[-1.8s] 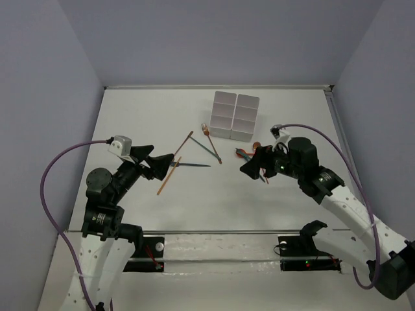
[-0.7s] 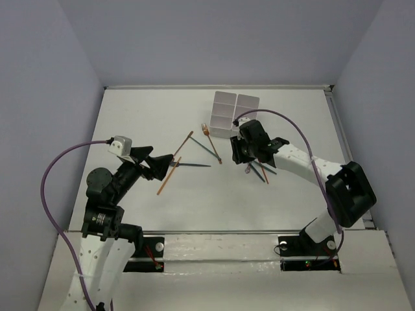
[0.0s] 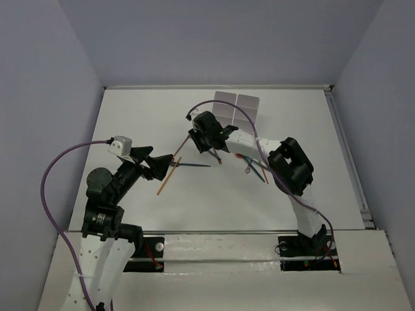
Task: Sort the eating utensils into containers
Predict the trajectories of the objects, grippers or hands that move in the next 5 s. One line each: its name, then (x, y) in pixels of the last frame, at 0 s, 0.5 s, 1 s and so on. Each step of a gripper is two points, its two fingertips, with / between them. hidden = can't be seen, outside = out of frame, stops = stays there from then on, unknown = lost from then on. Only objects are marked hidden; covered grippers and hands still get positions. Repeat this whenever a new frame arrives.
teal chopstick: (205, 148) (205, 148) (205, 147) (205, 148) (205, 146) (211, 115) (221, 79) (224, 77) (224, 88) (221, 100) (219, 101)
robot's right gripper: (199, 146)/(204, 143) (193, 141)/(197, 138) (195, 140)/(199, 137) (197, 140)/(199, 138) (199, 141)/(200, 141) (195, 95)/(196, 95) (222, 66)/(223, 66) (224, 60)/(225, 60) (225, 73)/(226, 73) (229, 73)/(239, 71) (201, 119)/(206, 117)

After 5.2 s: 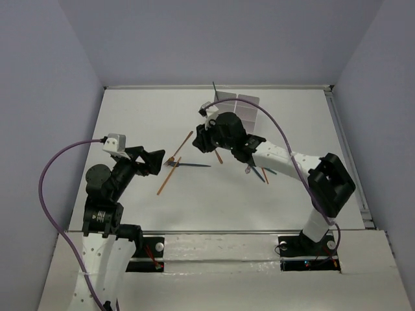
orange chopstick: (169, 176) (169, 176) (169, 176) (171, 175) (181, 175) (187, 174) (194, 133) (219, 85) (224, 74) (226, 79) (221, 103)
robot's right gripper: (193, 141)/(198, 138) (178, 169)/(190, 162) (172, 170)/(183, 166) (172, 167)/(179, 165) (181, 168)/(183, 168) (185, 169)/(186, 169) (193, 115)/(194, 115) (221, 77)/(221, 77) (225, 65)/(226, 65) (226, 72)/(227, 71) (225, 85)/(234, 82)

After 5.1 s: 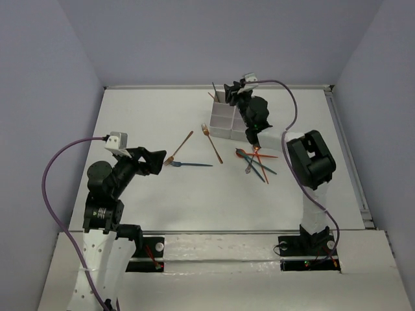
shiny copper fork: (212, 143) (212, 143) (212, 142) (214, 144) (217, 156) (217, 158) (216, 159) (214, 114) (240, 84) (247, 80) (247, 92)
robot's right gripper: (226, 83)/(235, 81) (214, 113)/(216, 113) (214, 145)/(222, 143) (215, 146)/(216, 145) (217, 161)/(222, 160) (213, 154)/(218, 153) (213, 152)/(213, 152) (211, 110)/(212, 110) (249, 77)/(249, 77) (248, 72)/(249, 71) (249, 84)/(254, 83)

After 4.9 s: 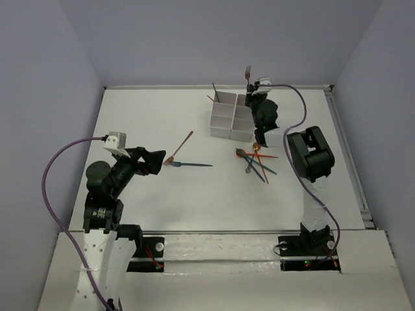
shiny copper fork: (248, 87) (239, 109) stops
blue fork: (191, 165) (191, 165) (191, 165) (191, 165) (191, 165) (198, 159) (232, 101) (249, 75) (246, 80) (245, 107) (245, 108)
robot's left gripper: (144, 147)/(164, 150) (144, 147)/(164, 149) (141, 146)/(162, 149) (135, 148)/(156, 146) stops
robot's right gripper: (249, 83)/(252, 82) (247, 63)/(255, 60) (184, 148)/(190, 140) (185, 164)/(191, 154) (185, 164)/(187, 160) (190, 165)/(191, 164) (224, 90)/(225, 90) (250, 69)/(251, 68) (248, 74)/(249, 73) (242, 84)/(251, 82) (220, 77)/(225, 73)

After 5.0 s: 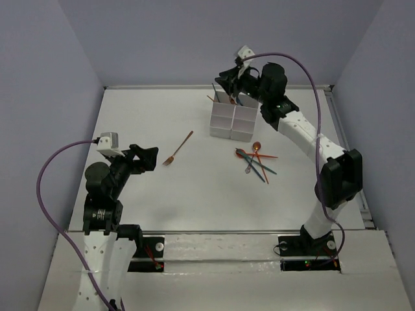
copper fork: (178, 149) (178, 149) (178, 149) (178, 149) (178, 153) (185, 167) (183, 169) (190, 148) (220, 90) (248, 75) (244, 80)
robot's right gripper: (215, 79)/(219, 75) (182, 145)/(186, 133) (183, 151)/(185, 137) (177, 156)/(177, 141) (174, 153)/(174, 152) (180, 165)/(180, 164) (177, 164)/(178, 163) (181, 158)/(181, 158) (231, 72)/(232, 72) (247, 69)/(248, 68) (244, 72)/(245, 72)

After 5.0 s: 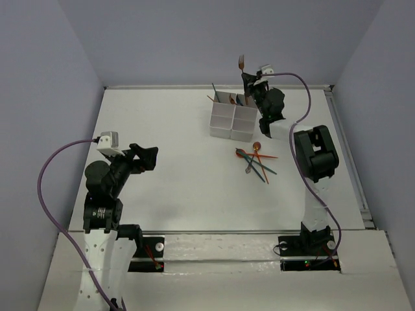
copper fork: (244, 80) (238, 104) stops
blue knife: (251, 165) (251, 165) (251, 165) (251, 165) (250, 165) (249, 165) (244, 164) (227, 158) (215, 110) (216, 100) (219, 100)
robot's left gripper: (136, 148)/(156, 146) (136, 148)/(156, 146) (138, 148)/(158, 148) (144, 149)/(164, 151) stops
robot's right gripper: (244, 72)/(245, 72) (242, 87)/(250, 85) (256, 107)/(258, 107) (251, 160)/(256, 160) (252, 167)/(257, 167) (251, 169)/(254, 169) (246, 169)/(248, 168) (229, 166)/(230, 166) (216, 116)/(217, 115) (216, 102)/(217, 101) (219, 104)/(221, 103)

